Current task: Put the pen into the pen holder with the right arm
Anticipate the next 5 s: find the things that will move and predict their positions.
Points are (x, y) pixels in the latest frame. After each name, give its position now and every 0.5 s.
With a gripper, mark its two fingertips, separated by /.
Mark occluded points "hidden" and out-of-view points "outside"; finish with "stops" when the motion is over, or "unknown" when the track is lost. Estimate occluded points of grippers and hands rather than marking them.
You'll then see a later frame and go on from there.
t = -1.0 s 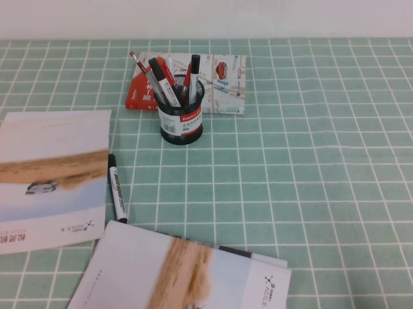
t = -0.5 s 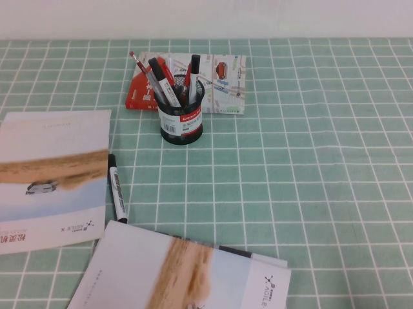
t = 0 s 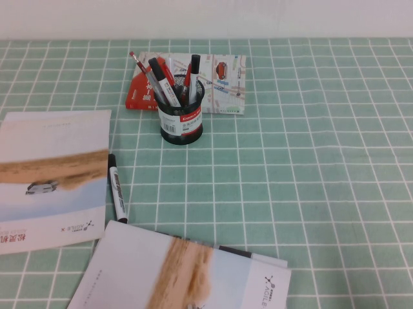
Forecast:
white marker pen with black cap: (117, 189) (117, 189) (117, 189) (117, 189) (117, 189) (117, 189) (117, 189) (118, 188) (127, 182) (141, 172) (170, 148)
robot's right gripper: outside outside (381, 183)/(381, 183) (273, 166)/(273, 166) (165, 187)/(166, 187) (116, 193)/(132, 188) (114, 192)/(130, 187) (114, 199)/(129, 194) (127, 201)/(138, 196) (145, 191)/(152, 187) (183, 178)/(191, 174)

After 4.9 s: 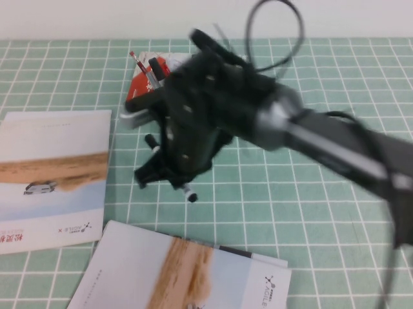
white marker pen with black cap: (170, 168) (170, 70) (164, 46) (172, 59) (175, 77) (176, 84) stops
robot's right gripper: (176, 181)/(183, 178) (172, 103)/(179, 101) (162, 74)/(170, 71) (172, 84)/(179, 82) (173, 94)/(183, 90) (169, 109)/(183, 103) (211, 112)/(211, 112) (297, 207)/(297, 207) (349, 203)/(349, 203) outside outside

